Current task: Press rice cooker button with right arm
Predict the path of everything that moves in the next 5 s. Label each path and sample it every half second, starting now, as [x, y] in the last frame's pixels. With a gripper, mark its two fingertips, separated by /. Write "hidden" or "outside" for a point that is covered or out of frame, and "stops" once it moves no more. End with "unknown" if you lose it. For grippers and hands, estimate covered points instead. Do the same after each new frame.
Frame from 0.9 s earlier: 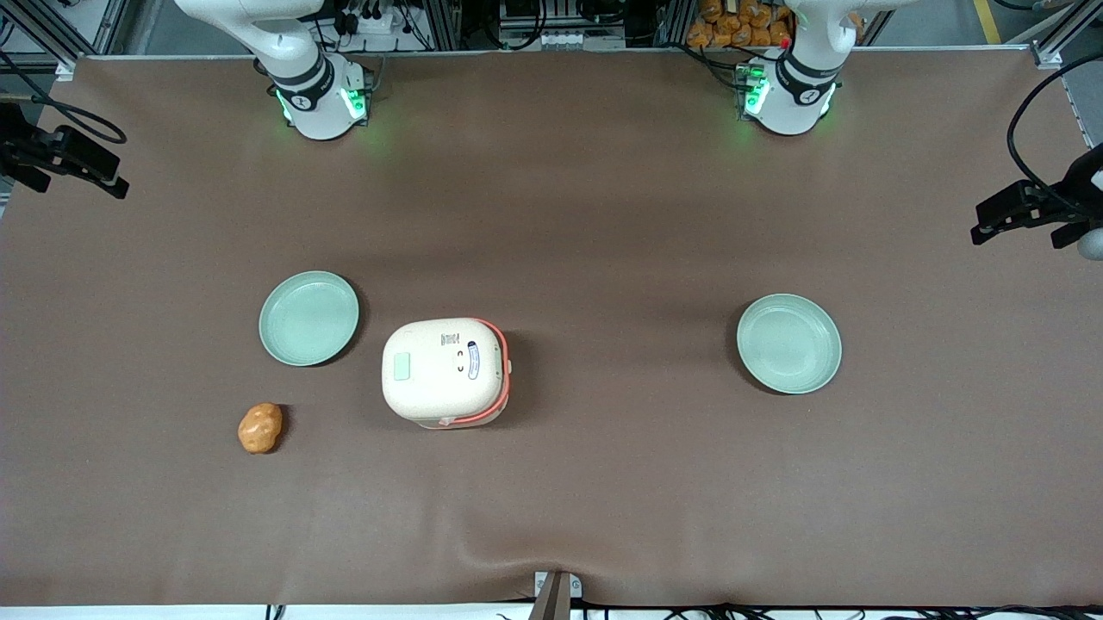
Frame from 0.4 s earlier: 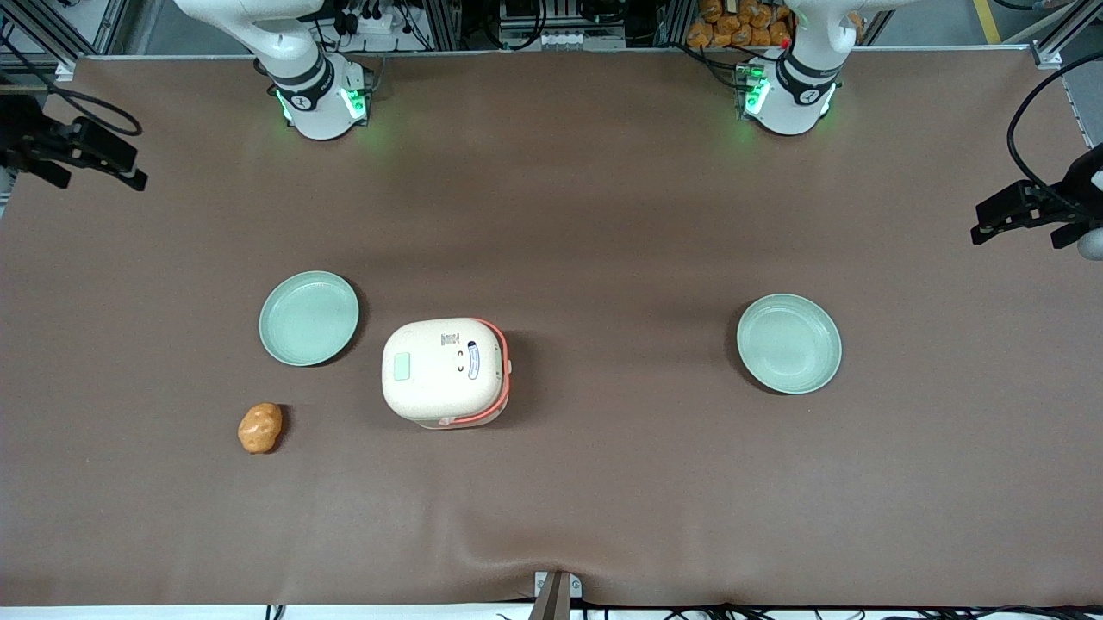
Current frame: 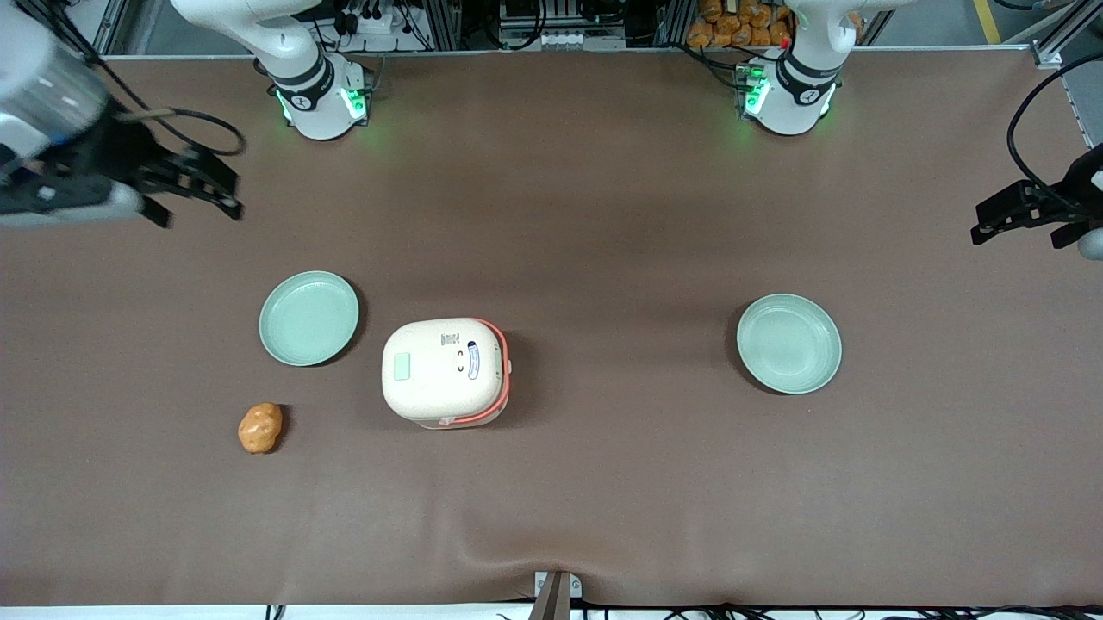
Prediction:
gripper: [175, 223]/[241, 215] [337, 305]/[351, 304] [386, 348]/[387, 348] [393, 356]/[394, 356] [398, 363]/[398, 363] [400, 367]/[401, 367] [402, 368]/[403, 368] [371, 365]/[401, 362] [212, 305]/[278, 307] [53, 213]/[125, 213] [42, 178]/[108, 180]

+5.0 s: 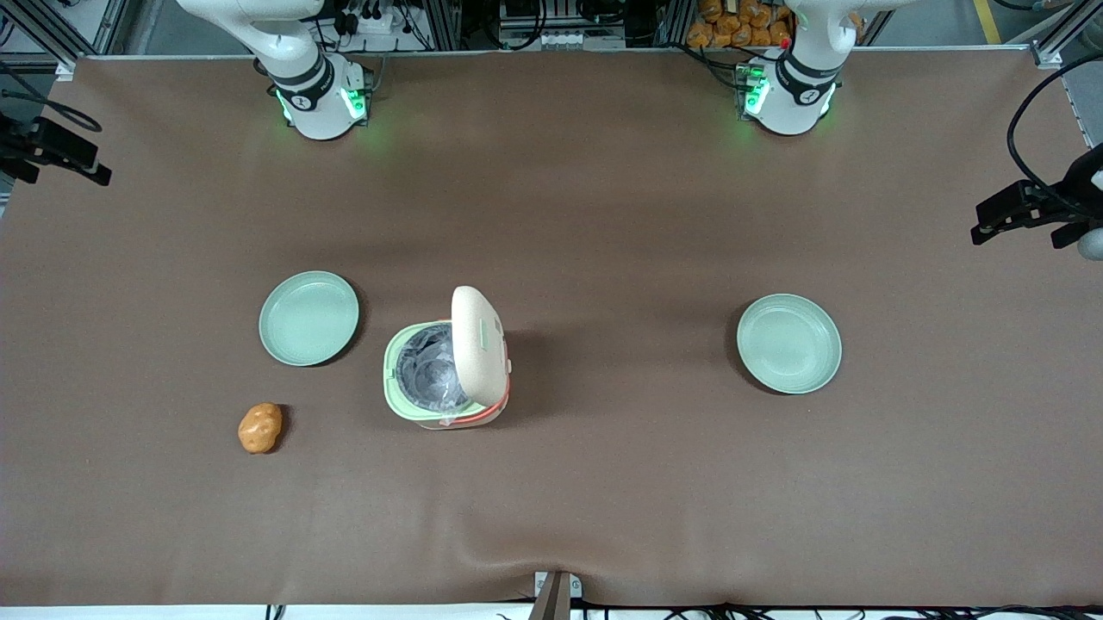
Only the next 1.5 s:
gripper: [40, 178]/[107, 180] [52, 165]/[119, 165] [44, 155]/[113, 155] [27, 146]/[98, 146]

